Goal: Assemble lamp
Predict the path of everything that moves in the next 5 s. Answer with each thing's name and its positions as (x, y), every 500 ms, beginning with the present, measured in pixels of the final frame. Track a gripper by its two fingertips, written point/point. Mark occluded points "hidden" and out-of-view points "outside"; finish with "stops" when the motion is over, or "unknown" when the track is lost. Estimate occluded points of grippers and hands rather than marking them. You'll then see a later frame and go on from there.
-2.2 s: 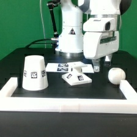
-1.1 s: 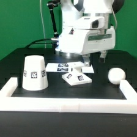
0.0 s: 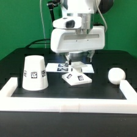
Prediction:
white square lamp base: (77, 75) (77, 75) (77, 75) (78, 75) (82, 79) (86, 83) (89, 86) (92, 86) (100, 88) (106, 89) (106, 89)
gripper: (70, 65)/(86, 63) (70, 66)/(86, 64) (69, 68)/(85, 66) (71, 70)/(84, 68) (71, 70)/(84, 68) (78, 75)/(91, 73) (82, 84)/(96, 83) (85, 84)/(100, 83) (95, 86)/(109, 85) (104, 91)/(118, 90) (104, 91)/(117, 90)

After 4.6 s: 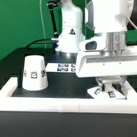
white square lamp base: (107, 89) (106, 89) (106, 89) (106, 89) (108, 89) (111, 91) (115, 94) (114, 93) (111, 91) (108, 85) (106, 88)
gripper: (104, 91)/(118, 90) (105, 91)/(117, 90) (100, 90)/(122, 87) (98, 81)/(120, 79) (96, 83)/(118, 81) (99, 83)/(116, 81) (105, 87)/(124, 86) (108, 89)/(126, 88) (102, 84)/(126, 83) (107, 73)/(129, 72) (103, 79)/(124, 77)

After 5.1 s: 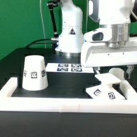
white square lamp base: (106, 89) (103, 90) stops
gripper: (102, 80)/(124, 78) (100, 82)/(121, 81) (94, 83)/(115, 82) (99, 72)/(120, 71) (102, 70)/(123, 69) (106, 69)/(126, 68) (105, 69)/(125, 68) (105, 66)/(125, 64) (106, 66)/(126, 64) (106, 70)/(126, 69) (107, 75)/(126, 75)

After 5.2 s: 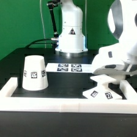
white light bulb: (117, 76) (117, 76) (115, 74) (108, 61) (105, 58) (97, 47) (93, 50) (96, 49) (99, 49) (102, 49) (103, 52)
gripper: (108, 77)/(127, 77) (108, 79)/(124, 78) (107, 78)/(122, 77) (97, 64)/(114, 61) (96, 64)/(113, 60) (89, 52)/(107, 49) (84, 52)/(102, 51) (86, 45)/(105, 46) (88, 47)/(107, 48) (91, 48)/(110, 49) (97, 52)/(116, 53)

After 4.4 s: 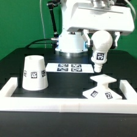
white light bulb: (101, 48) (103, 51) (104, 54) (106, 57) (105, 61) (104, 63) (103, 63) (103, 62) (103, 62) (105, 62) (105, 62)
gripper: (92, 47)/(110, 48) (96, 50)/(115, 51) (97, 54)/(115, 55) (97, 56)/(115, 56) (96, 60)/(114, 61) (95, 62)/(114, 63) (93, 62)/(115, 63) (90, 56)/(112, 58) (92, 54)/(114, 55) (97, 59)/(119, 56) (97, 61)/(117, 57)

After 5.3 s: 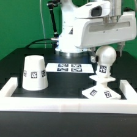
white square lamp base: (102, 89) (102, 89) (104, 89) (109, 88) (112, 89) stops
white light bulb: (105, 62) (105, 62) (106, 62) (111, 62) (115, 62) stops
gripper: (97, 62)/(115, 57) (97, 61)/(113, 58) (96, 61)/(114, 58) (101, 60)/(122, 59) (107, 58)/(125, 60) (109, 58)/(127, 61) (103, 59)/(127, 60) (102, 60)/(127, 59) (108, 61)/(126, 58) (112, 61)/(123, 58) (117, 63)/(118, 58)

